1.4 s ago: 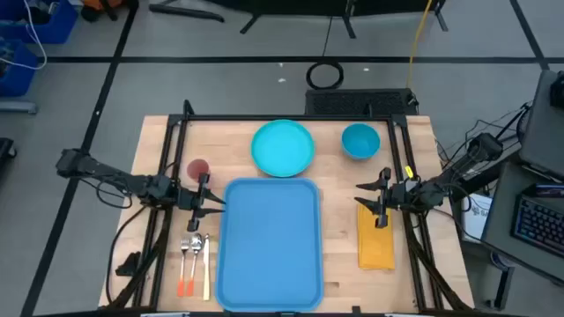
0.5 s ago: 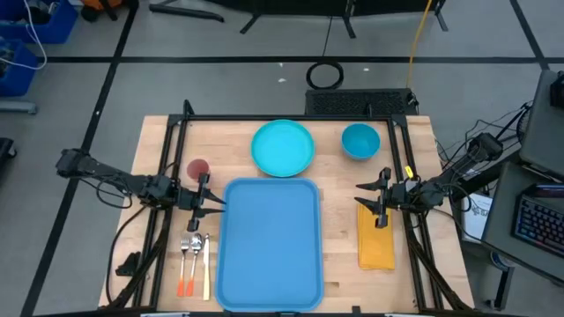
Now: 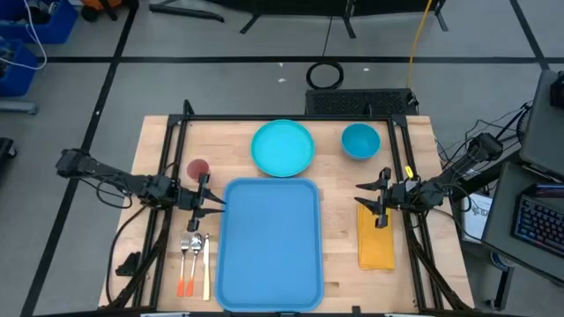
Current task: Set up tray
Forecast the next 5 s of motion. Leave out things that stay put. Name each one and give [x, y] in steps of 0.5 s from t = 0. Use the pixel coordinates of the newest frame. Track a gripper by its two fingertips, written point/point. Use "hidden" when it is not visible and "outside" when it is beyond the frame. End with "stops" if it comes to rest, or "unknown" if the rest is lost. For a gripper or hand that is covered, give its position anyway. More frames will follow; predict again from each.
robot's right gripper: [355, 198]/[356, 188] [355, 198]/[356, 188] [355, 198]/[356, 187] [362, 187]/[361, 179] [355, 192]/[356, 184] [349, 201]/[349, 191] [321, 204]/[322, 194] [304, 187]/[303, 177] [304, 174]/[303, 165] [305, 170]/[303, 161] [304, 169]/[303, 163]

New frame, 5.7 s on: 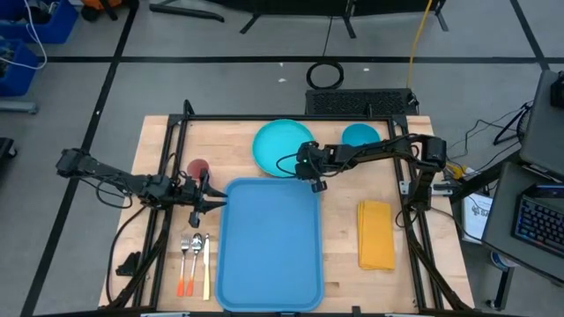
teal plate: [284, 148] [287, 147] [291, 146] [285, 171] [278, 203] [273, 219] [269, 232] [268, 235] stops
robot's right gripper: [303, 168]/[302, 166] [304, 162]/[304, 162] [299, 172]/[299, 172] [294, 203]/[294, 203] [291, 233]/[291, 233] [289, 253]/[289, 253] [287, 263]/[287, 263] [287, 266]/[287, 266] stops

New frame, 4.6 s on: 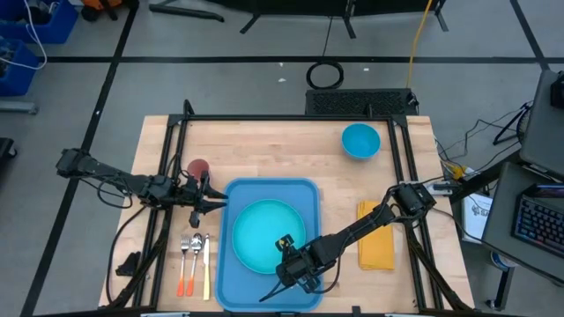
robot's right gripper: [288, 269]/[288, 268] [287, 270]/[287, 269] [288, 279]/[285, 271] [286, 279]/[282, 271] [286, 280]/[282, 271] [285, 279]/[281, 271] [285, 281]/[282, 273] [286, 284]/[283, 278] [285, 286]/[282, 280] [284, 287]/[281, 281] [279, 278]/[276, 272]

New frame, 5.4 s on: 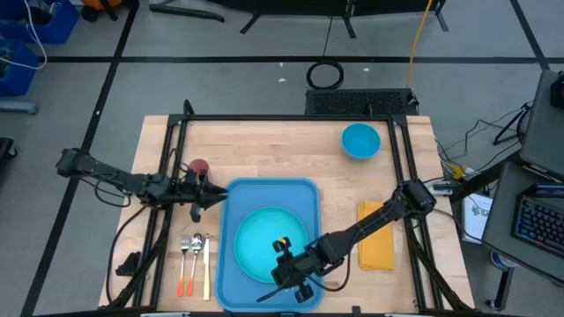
pink cup: [198, 171] [198, 171] hidden hidden hidden hidden hidden hidden hidden [235, 180] [251, 197]
robot's left gripper: [229, 190]/[228, 196] [220, 179]/[222, 184] [213, 177]/[218, 183] [202, 173]/[210, 180] [204, 174]/[211, 180] [204, 171]/[211, 178] [204, 173]/[211, 179] [207, 175]/[208, 175] [209, 178]/[210, 178] [225, 178]/[226, 178] [253, 201]/[253, 202]
robot's right gripper: [278, 279]/[276, 273] [278, 261]/[277, 254] [285, 270]/[283, 263] [289, 279]/[287, 272] [288, 279]/[287, 272] [288, 279]/[286, 273] [288, 280]/[286, 273] [287, 280]/[286, 273] [289, 269]/[288, 263] [309, 246]/[310, 239] [323, 234]/[323, 227]

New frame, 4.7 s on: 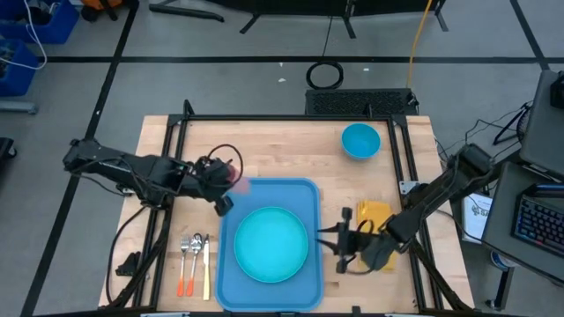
pink cup: [235, 180] [262, 207] [284, 236] [293, 260] [296, 269] [297, 274] [298, 278] [298, 279] [299, 280] [301, 282] [302, 283]
robot's left gripper: [236, 184]/[236, 185] [265, 213]/[265, 214] [282, 248]/[282, 248] [292, 272]/[291, 273] [296, 287]/[296, 287] [297, 289]/[297, 289] stops
robot's right gripper: [316, 238]/[317, 232] [324, 233]/[325, 226] stops

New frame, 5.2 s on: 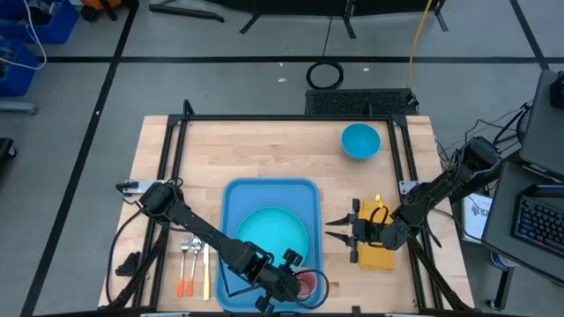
robot's left gripper: [298, 286]/[295, 291] [297, 289]/[293, 294] [297, 287]/[294, 293] [299, 284]/[293, 295] [300, 276]/[293, 290] [282, 253]/[279, 268] [272, 254]/[271, 266] [254, 253]/[253, 262] [241, 237]/[237, 251] [238, 227]/[234, 241] [235, 220]/[232, 233]
robot's right gripper: [326, 231]/[326, 225] [326, 231]/[326, 225] [326, 231]/[326, 225] [326, 231]/[326, 225] [326, 231]/[326, 225] [326, 235]/[326, 228] [325, 234]/[326, 227] [323, 229]/[324, 222] [326, 209]/[330, 200] [357, 205]/[366, 199] [374, 210]/[384, 206]

